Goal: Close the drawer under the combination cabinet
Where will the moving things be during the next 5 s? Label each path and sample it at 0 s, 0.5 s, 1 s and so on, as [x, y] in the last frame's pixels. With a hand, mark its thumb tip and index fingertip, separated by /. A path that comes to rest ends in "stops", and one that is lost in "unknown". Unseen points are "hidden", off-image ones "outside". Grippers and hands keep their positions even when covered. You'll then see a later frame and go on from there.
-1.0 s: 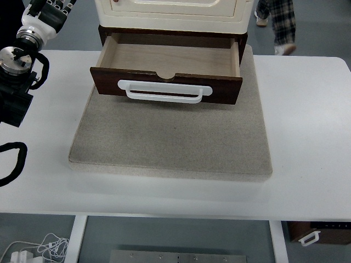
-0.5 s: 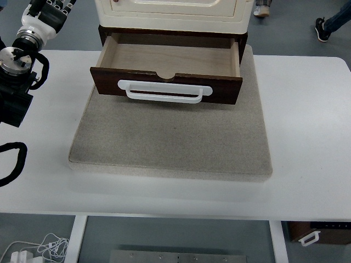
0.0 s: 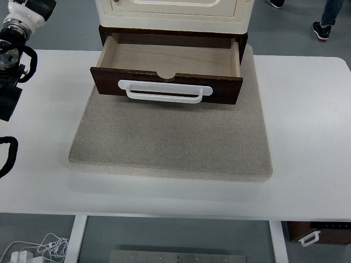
dark wooden drawer with white handle: [167, 70] [167, 70] [167, 70] [167, 70] [167, 70] [167, 70] [167, 70] [167, 70] [168, 69] [169, 67] [171, 61]
black and white robot hand: outside outside outside outside outside [229, 158]/[269, 109] [206, 173]/[240, 132] [181, 177]/[209, 144] [174, 162]/[199, 132] [171, 146]/[193, 117] [166, 129]/[183, 101]

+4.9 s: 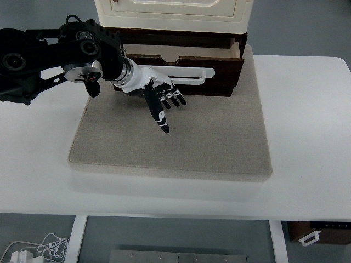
dark wooden drawer with white handle: [171, 62] [171, 59] [172, 56] stops
black and white robot hand: [167, 132]/[185, 104] [162, 121]/[178, 94] [158, 111]/[170, 85] [159, 106]/[173, 77] [183, 87]/[201, 53] outside outside outside outside outside outside

